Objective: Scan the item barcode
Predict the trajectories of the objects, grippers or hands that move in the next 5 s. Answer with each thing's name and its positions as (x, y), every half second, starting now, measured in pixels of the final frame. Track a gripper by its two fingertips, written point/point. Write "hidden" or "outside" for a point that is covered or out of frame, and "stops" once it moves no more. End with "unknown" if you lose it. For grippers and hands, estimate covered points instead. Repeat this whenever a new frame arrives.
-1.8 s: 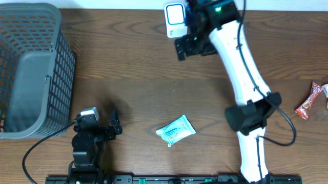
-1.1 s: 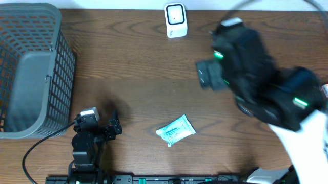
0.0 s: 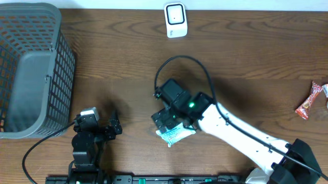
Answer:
light blue wipes packet: (176, 131) hidden (176, 131) hidden hidden (173, 126) (171, 125) (170, 124) (169, 121) (168, 119) (177, 100)
robot's right gripper: (157, 123)/(178, 109) (152, 140)/(170, 121) (157, 150)/(171, 131) (166, 146)/(176, 133) (168, 134)/(168, 134) (161, 122)/(174, 115) (154, 140)/(173, 122) (165, 140)/(178, 120) (172, 125)/(173, 123) (168, 123)/(169, 123) (178, 101)/(178, 101)

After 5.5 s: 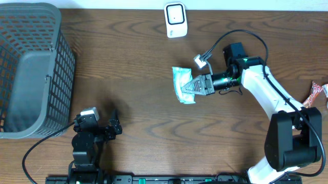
light blue wipes packet: (183, 85) (180, 80) (179, 80) (177, 71) (174, 49) (171, 25) (168, 2) hidden hidden (232, 53) (272, 72)
robot's right gripper: (182, 88)/(182, 88) (178, 85)/(178, 85) (178, 84)/(178, 84) (175, 80)/(175, 80) (172, 45)/(172, 45) (172, 13)/(172, 13) (171, 7)/(171, 6) (172, 15)/(173, 14) (190, 38)/(190, 38) (248, 46)/(248, 46) (297, 75)/(297, 75)

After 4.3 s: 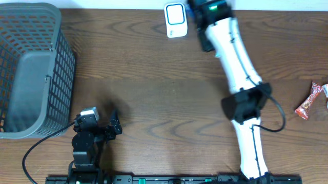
light blue wipes packet: (216, 46) (256, 65) (295, 83) (305, 86) stops
robot's right gripper: (223, 44)/(224, 44) (281, 65)/(282, 65) (300, 81)/(319, 90) (296, 28)/outside (314, 37)/outside outside outside outside (294, 108)/(322, 116) (265, 96)/(288, 100) (254, 96)/(275, 101)

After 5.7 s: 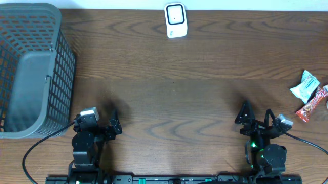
robot's left gripper: (91, 115)/(115, 111) (91, 115)/(115, 111) (91, 115)/(115, 111) (91, 115)/(115, 111) (91, 115)/(115, 111) (86, 110)/(112, 107) (85, 106)/(111, 104) stops
robot's right gripper: (247, 101)/(268, 109) (245, 102)/(270, 108) (239, 104)/(267, 106) stops

